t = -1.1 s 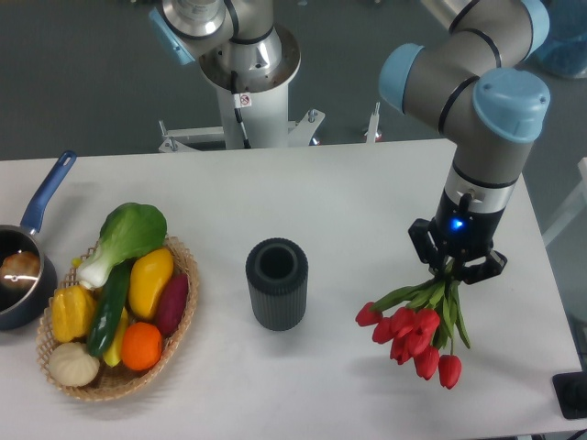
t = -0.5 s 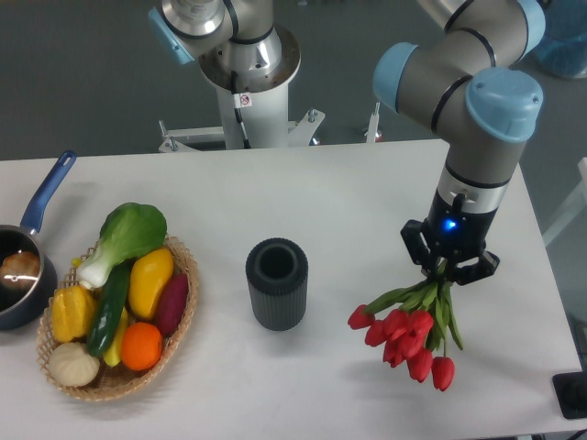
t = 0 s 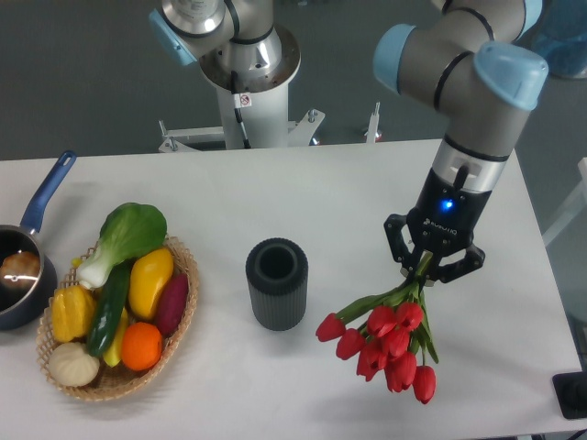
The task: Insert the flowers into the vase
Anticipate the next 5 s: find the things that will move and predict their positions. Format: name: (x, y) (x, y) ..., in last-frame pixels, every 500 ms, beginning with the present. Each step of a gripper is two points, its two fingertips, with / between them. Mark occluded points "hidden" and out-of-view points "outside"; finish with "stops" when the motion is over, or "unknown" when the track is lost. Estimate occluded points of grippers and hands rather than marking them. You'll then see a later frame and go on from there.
bouquet of red tulips: (387, 335) (367, 302) (346, 269) (329, 237) (322, 209) (318, 205) (320, 209) (316, 216) (307, 230) (296, 242) (289, 251)
gripper: (412, 295)/(407, 292) (402, 278)/(398, 276) (373, 257)/(366, 252) (352, 227)/(348, 222) (337, 209)/(333, 204) (316, 212)/(312, 207) (330, 215)/(325, 209) (324, 220)/(320, 214) (317, 231)/(313, 227) (307, 241)/(303, 236) (296, 254)/(292, 249)

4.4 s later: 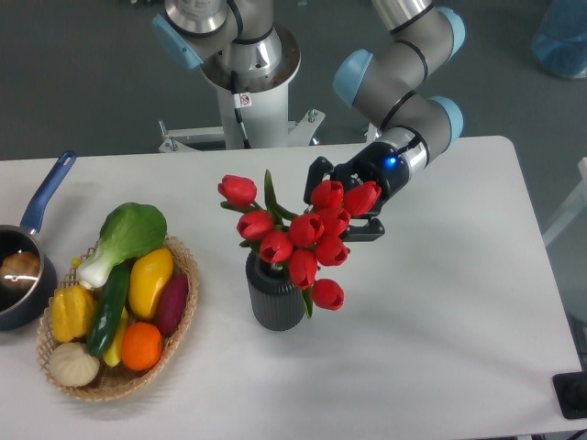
bouquet of red tulips: (296, 241) (290, 250) (283, 260) (280, 266) (275, 270) (270, 273) (270, 273) (266, 255) (262, 249) stops
gripper: (308, 239)/(304, 234) (296, 252)/(292, 247) (294, 259)/(290, 255) (295, 264)/(291, 260) (291, 267)/(287, 263) (286, 269)/(283, 265) (286, 269)/(282, 265) (316, 282)/(276, 243) (322, 281)/(280, 241) (345, 274)/(302, 238) (379, 269)/(333, 235)

